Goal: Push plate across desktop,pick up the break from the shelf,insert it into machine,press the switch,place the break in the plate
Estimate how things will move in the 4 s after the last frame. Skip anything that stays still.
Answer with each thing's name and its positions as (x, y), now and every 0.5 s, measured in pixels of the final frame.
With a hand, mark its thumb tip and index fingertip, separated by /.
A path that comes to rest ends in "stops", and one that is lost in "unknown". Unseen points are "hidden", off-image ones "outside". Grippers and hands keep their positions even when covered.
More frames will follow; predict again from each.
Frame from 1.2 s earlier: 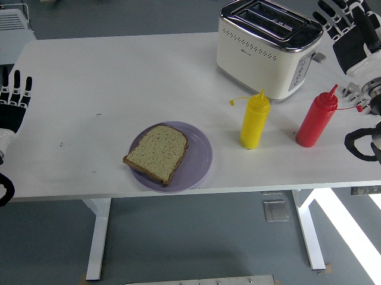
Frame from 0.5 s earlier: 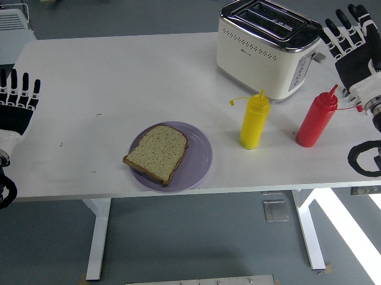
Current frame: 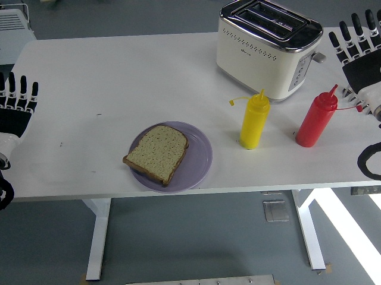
right hand: (380, 11)/(368, 11) (373, 17)/(361, 16) (372, 16)/(360, 15) (366, 19)/(354, 19) (361, 21)/(350, 21) (358, 24)/(347, 24) (356, 22)/(345, 22) (357, 20)/(346, 20) (360, 19)/(349, 18)

